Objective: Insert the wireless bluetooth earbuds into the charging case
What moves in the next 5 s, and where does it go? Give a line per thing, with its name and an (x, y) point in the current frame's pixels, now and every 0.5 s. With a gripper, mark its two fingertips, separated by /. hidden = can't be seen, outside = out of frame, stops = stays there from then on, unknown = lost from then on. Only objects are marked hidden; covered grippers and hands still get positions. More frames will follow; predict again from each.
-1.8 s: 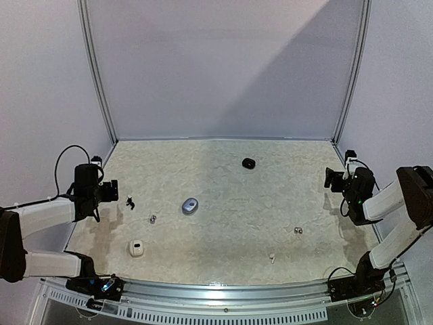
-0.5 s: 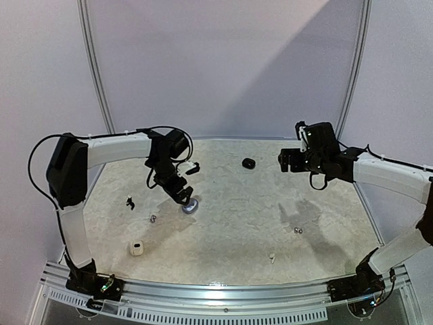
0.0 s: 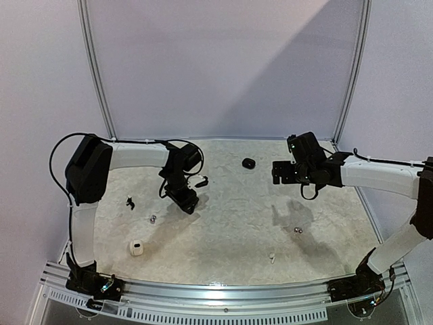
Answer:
blue-purple charging case: hidden hidden (177, 152) (186, 149) (188, 148) (195, 134) (202, 107) (199, 102) (196, 106) stops
robot's left gripper: (181, 203)/(192, 213) (184, 203)/(190, 210) (173, 147)/(177, 162) (185, 140)/(188, 156) (185, 141)/(188, 157) (173, 137)/(184, 167) (176, 127)/(178, 143) (187, 115)/(186, 128) (192, 114)/(193, 122) stops
robot's right gripper: (273, 172)/(298, 171) (269, 168)/(295, 167) (240, 140)/(256, 142) (193, 146)/(204, 147) (188, 145)/(192, 146) (195, 142)/(199, 142) (211, 99)/(213, 95) (206, 103)/(207, 97) (203, 106)/(203, 101) stops

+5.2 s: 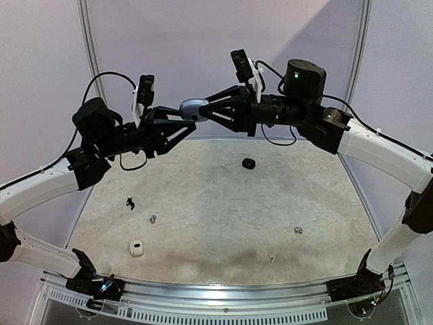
blue-purple charging case: (194, 110) (194, 112) (194, 114) (194, 114) (194, 120) (192, 127) (195, 142) (196, 152) (195, 155) stops
robot's left gripper: (194, 116)/(194, 125) (194, 120)/(194, 125) (193, 118)/(193, 126) (193, 118)/(192, 125) (191, 124)/(193, 132) (188, 128)/(190, 138) (190, 144)/(192, 155) (192, 158)/(192, 167) stops
robot's right gripper: (201, 110)/(202, 104) (202, 112)/(202, 106) (201, 114)/(202, 108) (201, 115)/(201, 108) (200, 125)/(205, 112) (197, 133)/(202, 122) (196, 132)/(202, 123) (193, 126)/(200, 117) (248, 144)/(259, 141) (298, 232)/(302, 222) (299, 228)/(300, 222)

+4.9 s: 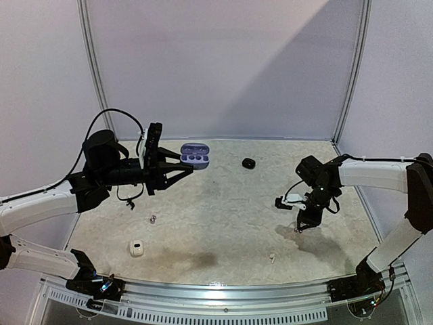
blue-purple charging case: (195, 156) (195, 158) (195, 158) (195, 157) (198, 163) (201, 166) stops
metallic purple earbud: (298, 230) (298, 230) (297, 228) (292, 212) (247, 162) (221, 154) (205, 165) (194, 170) (192, 168) stops
robot's left gripper: (190, 161)/(191, 168) (191, 162)/(191, 170) (191, 162)/(191, 170) (190, 161)/(191, 169) (193, 167)/(194, 175) (198, 172)/(198, 181) (199, 174)/(199, 183) (199, 172)/(199, 181) (196, 170)/(197, 179) stops
robot's right gripper: (299, 228)/(301, 222) (298, 229)/(298, 227) (298, 229)/(298, 227) (293, 212)/(293, 212) (251, 149)/(251, 148) (201, 161)/(201, 160) (199, 170)/(199, 169) (199, 173)/(199, 166) (191, 167)/(192, 159) (192, 165)/(192, 164) (191, 167)/(191, 167)

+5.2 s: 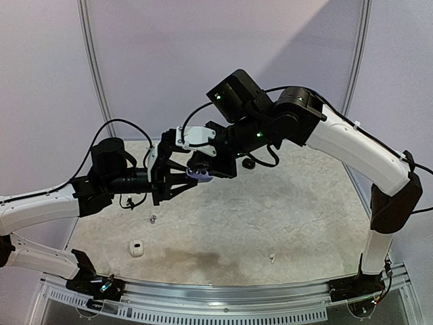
blue-purple charging case: (200, 170) (199, 169) (198, 168) (197, 169) (197, 171) (193, 165) (170, 159) (146, 153) (122, 147) stops
metallic purple earbud: (191, 171) (190, 171) (190, 170) (189, 171) (189, 173) (185, 166) (164, 160) (141, 155) (118, 149) stops
robot's left gripper: (195, 173)/(196, 182) (194, 172)/(195, 181) (194, 171)/(195, 180) (193, 171)/(195, 180) (192, 175)/(194, 183) (188, 168)/(190, 176) (151, 143)/(155, 147) (119, 149)/(124, 150) (119, 153)/(125, 155) stops
robot's right gripper: (191, 168)/(191, 166) (194, 170)/(194, 166) (195, 169)/(195, 168) (195, 170)/(195, 167) (194, 175)/(194, 166) (194, 156)/(196, 143) (194, 124)/(208, 105) (146, 195)/(161, 176) (140, 221)/(151, 203) (148, 225)/(154, 214) (149, 223)/(152, 217)

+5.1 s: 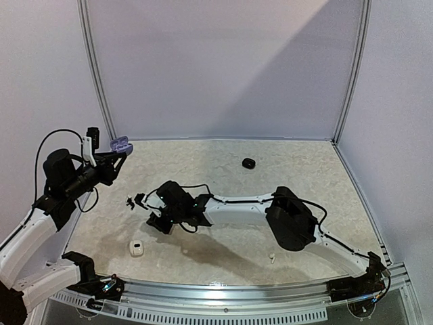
blue-purple charging case: (121, 147) (125, 148) (139, 154) (146, 156) (146, 155) (146, 154) (145, 154) (146, 154) (150, 159) (152, 163) (153, 163)
metallic purple earbud: (117, 150) (121, 150) (134, 156) (142, 158) (141, 157) (141, 156) (141, 156) (141, 156) (144, 161) (147, 164) (148, 165)
robot's left gripper: (120, 154)/(125, 155) (124, 155)/(128, 157) (141, 164)/(145, 168) (144, 162)/(148, 165) (144, 161)/(147, 165) (143, 160)/(147, 164) (143, 160)/(147, 164) (143, 160)/(147, 164) (146, 165)/(150, 170) (150, 169)/(153, 175) (150, 169)/(153, 174)
robot's right gripper: (149, 223)/(152, 217) (183, 212)/(187, 208) (252, 208)/(258, 206) (262, 213)/(269, 213) (261, 214)/(270, 213) (255, 214)/(271, 213) (248, 214)/(274, 211) (254, 187)/(272, 179) (265, 202)/(267, 189) (268, 214)/(267, 204) (266, 215)/(266, 208)

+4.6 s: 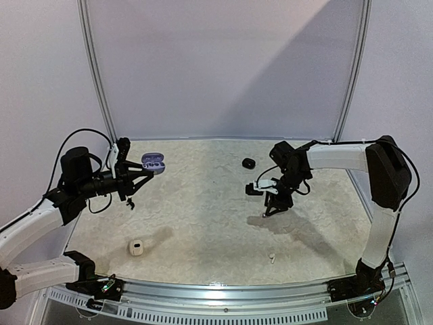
blue-purple charging case: (153, 164) (153, 163) (152, 162) (154, 164) (161, 172) (165, 176) (164, 172) stops
metallic purple earbud: (148, 165) (148, 165) (148, 163) (149, 165) (155, 174) (159, 178) (157, 174) stops
metallic purple earbud: (266, 215) (266, 215) (266, 215) (260, 199) (206, 162) (176, 164) (190, 152) hidden hidden hidden hidden
robot's left gripper: (150, 169)/(153, 174) (149, 168)/(153, 174) (149, 167)/(152, 172) (150, 169)/(153, 174) (158, 177)/(159, 185) (162, 181)/(162, 190) (161, 179)/(162, 188) (158, 173)/(160, 182) (157, 175)/(159, 184) stops
robot's right gripper: (267, 214)/(266, 205) (266, 214)/(265, 208) (266, 214)/(266, 212) (260, 199)/(260, 199) (202, 160)/(202, 160) (176, 164)/(175, 163) (178, 158)/(178, 158) (250, 167)/(250, 167) (284, 206)/(284, 206) (283, 213)/(284, 213) (280, 213)/(287, 215)

